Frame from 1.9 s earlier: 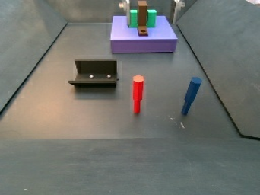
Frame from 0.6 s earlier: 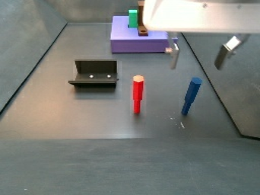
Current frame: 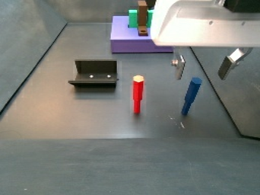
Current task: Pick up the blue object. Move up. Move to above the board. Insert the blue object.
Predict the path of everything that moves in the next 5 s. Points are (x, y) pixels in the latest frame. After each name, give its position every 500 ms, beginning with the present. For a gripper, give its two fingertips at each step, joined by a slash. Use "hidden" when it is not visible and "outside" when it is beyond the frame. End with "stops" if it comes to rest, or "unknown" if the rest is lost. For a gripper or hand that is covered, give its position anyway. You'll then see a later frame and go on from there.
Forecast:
blue hexagonal peg: (192, 95) (192, 95) (192, 95) (193, 95) (193, 94) (192, 94) (196, 84) (212, 46) (208, 13) hidden hidden
gripper: (177, 76)/(218, 77) (175, 84)/(215, 84) (174, 90)/(212, 90) (185, 91)/(202, 91) (184, 90)/(201, 90) (184, 90)/(201, 89) (183, 86)/(200, 85) (195, 50)/(216, 49) outside outside outside

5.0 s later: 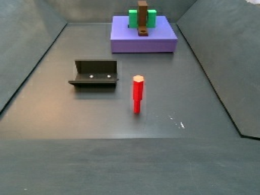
gripper: outside outside outside outside outside outside outside outside outside outside (134, 2)/(144, 2)

